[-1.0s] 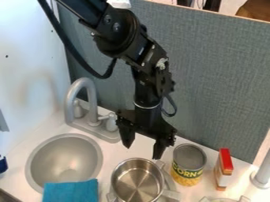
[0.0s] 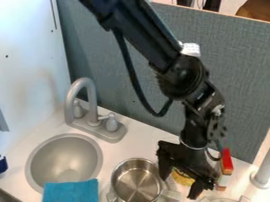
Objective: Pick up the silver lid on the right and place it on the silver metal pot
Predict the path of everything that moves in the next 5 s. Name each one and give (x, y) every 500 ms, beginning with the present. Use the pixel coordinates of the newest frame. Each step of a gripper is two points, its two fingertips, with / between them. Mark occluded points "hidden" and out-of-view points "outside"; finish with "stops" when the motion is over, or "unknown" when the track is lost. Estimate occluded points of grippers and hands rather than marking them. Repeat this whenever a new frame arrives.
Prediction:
silver lid: hidden hidden hidden hidden hidden hidden hidden (204, 198) (170, 180) (158, 178) (147, 179)
black robot gripper: (163, 180)/(191, 199) (189, 196)/(220, 200) outside outside outside outside outside (195, 199)/(204, 200) (162, 184)/(171, 189) (150, 181)/(159, 186) (139, 181)/(148, 186)

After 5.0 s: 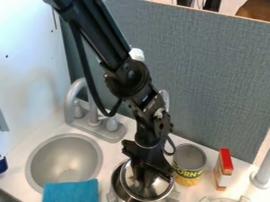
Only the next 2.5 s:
silver lid: (147, 179) (143, 177) (139, 178) (136, 180) (137, 182) (138, 184)
black robot gripper: (139, 181)/(148, 186) (135, 179)/(144, 184) (130, 181)/(139, 186) (127, 183)/(135, 188) (124, 180)/(139, 191) (122, 176)/(143, 195)

